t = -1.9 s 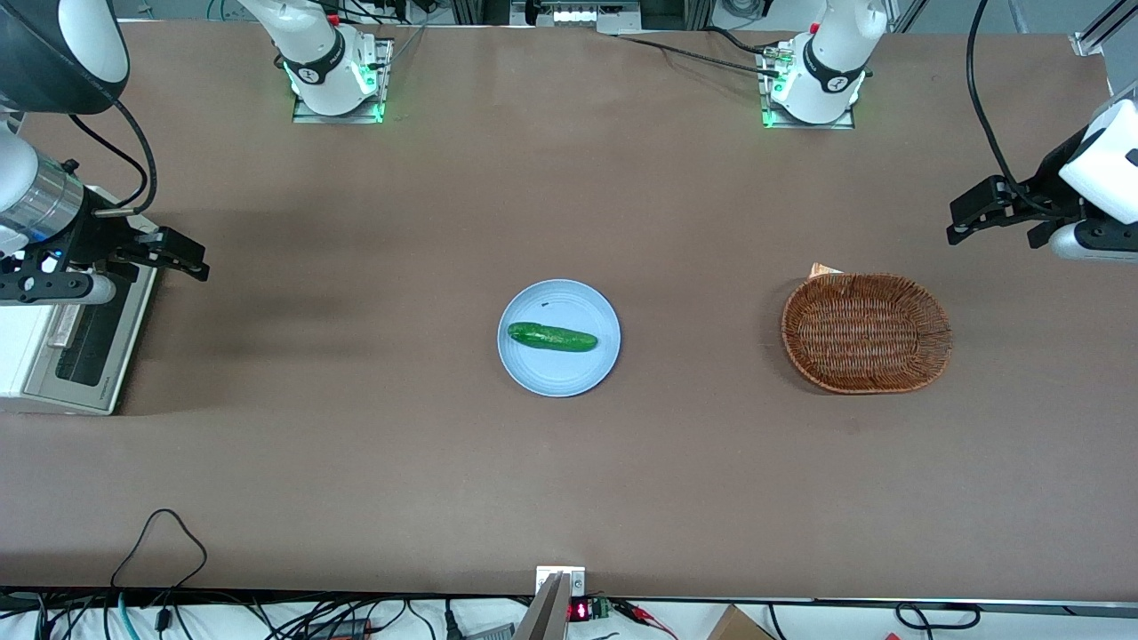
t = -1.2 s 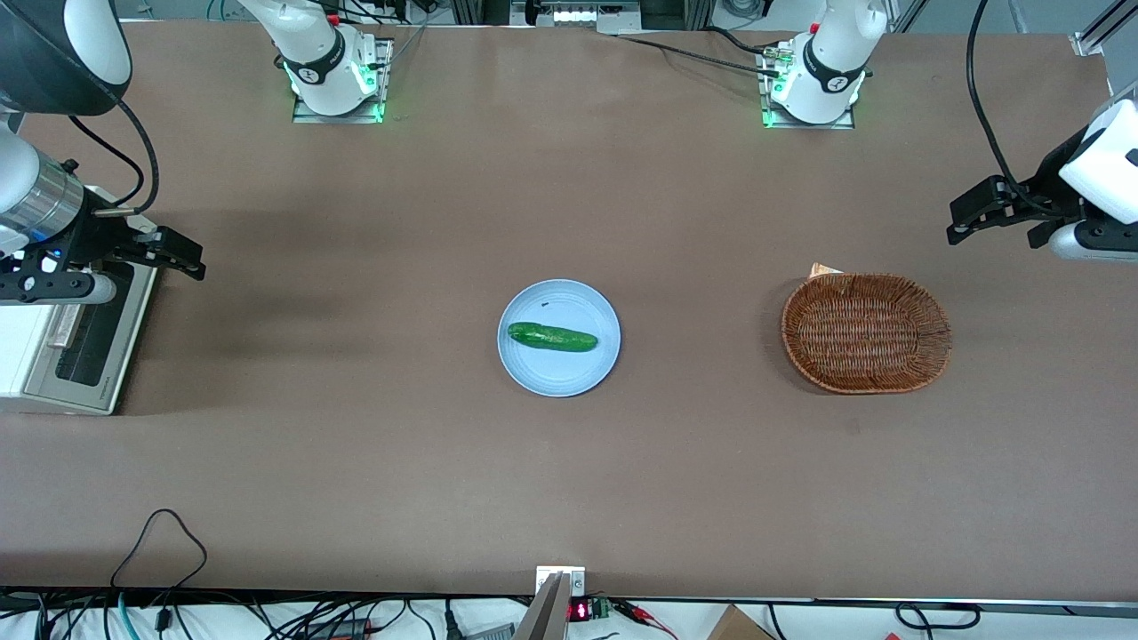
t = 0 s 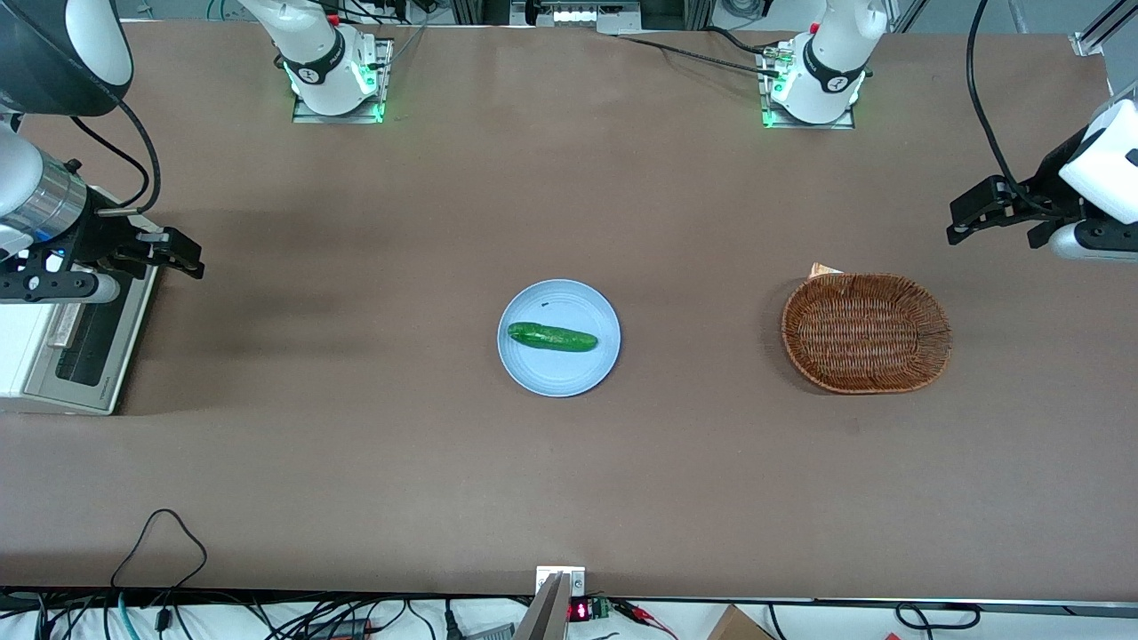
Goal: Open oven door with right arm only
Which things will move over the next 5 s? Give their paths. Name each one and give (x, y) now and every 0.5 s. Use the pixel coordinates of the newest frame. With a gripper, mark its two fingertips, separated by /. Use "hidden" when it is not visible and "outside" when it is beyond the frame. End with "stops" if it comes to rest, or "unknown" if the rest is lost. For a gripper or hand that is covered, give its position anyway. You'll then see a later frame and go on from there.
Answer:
oven door with glass window: (94, 338) (94, 338) (94, 338) (94, 338) (94, 338) (94, 338) (94, 338) (94, 338) (97, 337) (107, 336) (123, 336)
left gripper: (201, 277)/(203, 267) (190, 279)/(193, 269) (176, 283)/(178, 273) (137, 300)/(134, 292) (99, 317)/(89, 312) (71, 329)/(57, 325) (70, 328)/(56, 324) (69, 327)/(57, 324) (78, 326)/(68, 323) (100, 326)/(89, 323) (131, 329)/(120, 326)

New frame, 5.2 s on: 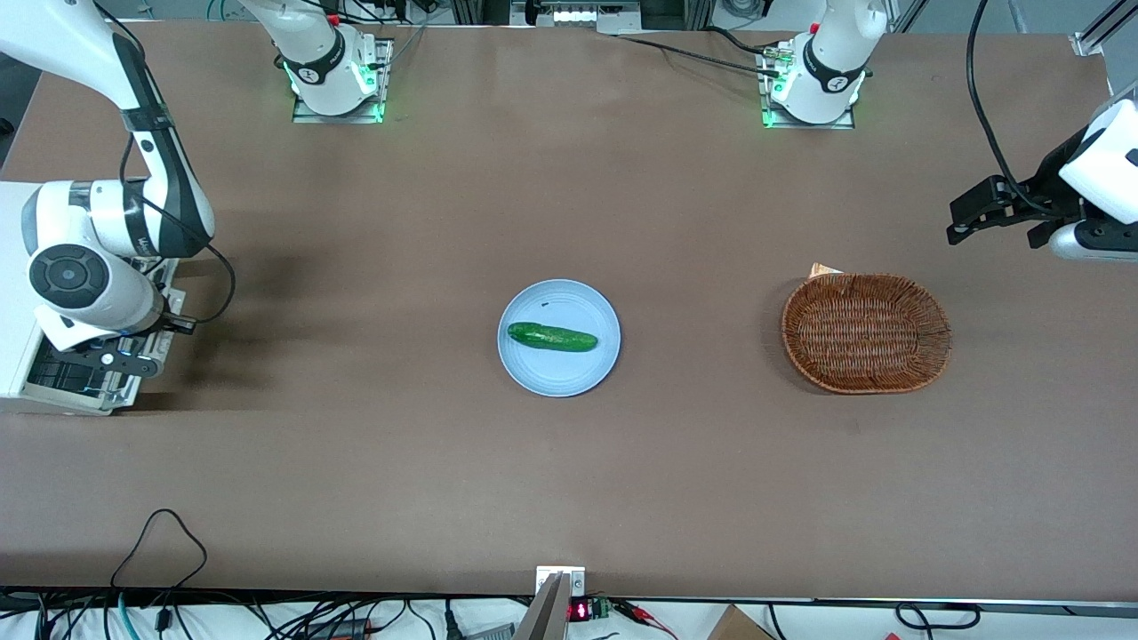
oven door with glass window: (132, 336) (153, 338) (161, 339) (169, 339) stops
left gripper: (146, 331)/(135, 327) (180, 336)/(169, 332) (192, 339)/(181, 335) (205, 342)/(194, 338) (215, 344)/(204, 340) (219, 335)/(209, 328) (215, 310)/(210, 302) (210, 286)/(211, 276) (188, 272)/(192, 261) (197, 275)/(201, 264) (200, 278)/(202, 267)

